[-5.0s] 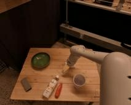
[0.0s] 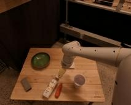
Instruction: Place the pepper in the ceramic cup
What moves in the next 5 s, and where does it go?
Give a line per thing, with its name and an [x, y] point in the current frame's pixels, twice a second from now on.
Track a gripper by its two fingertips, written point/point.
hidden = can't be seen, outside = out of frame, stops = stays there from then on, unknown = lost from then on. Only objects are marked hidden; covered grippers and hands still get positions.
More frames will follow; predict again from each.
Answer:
robot's right gripper: [59, 76]/[67, 66] [59, 77]/[66, 66] [59, 78]/[66, 67] [60, 78]/[66, 67] [61, 78]/[67, 67] stops

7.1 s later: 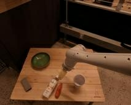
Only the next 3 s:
robot's right gripper: [59, 77]/[66, 65] [54, 73]/[64, 63] [58, 74]/[71, 67] [53, 78]/[68, 71] [49, 79]/[63, 71] [51, 79]/[66, 73] [48, 87]/[66, 83]

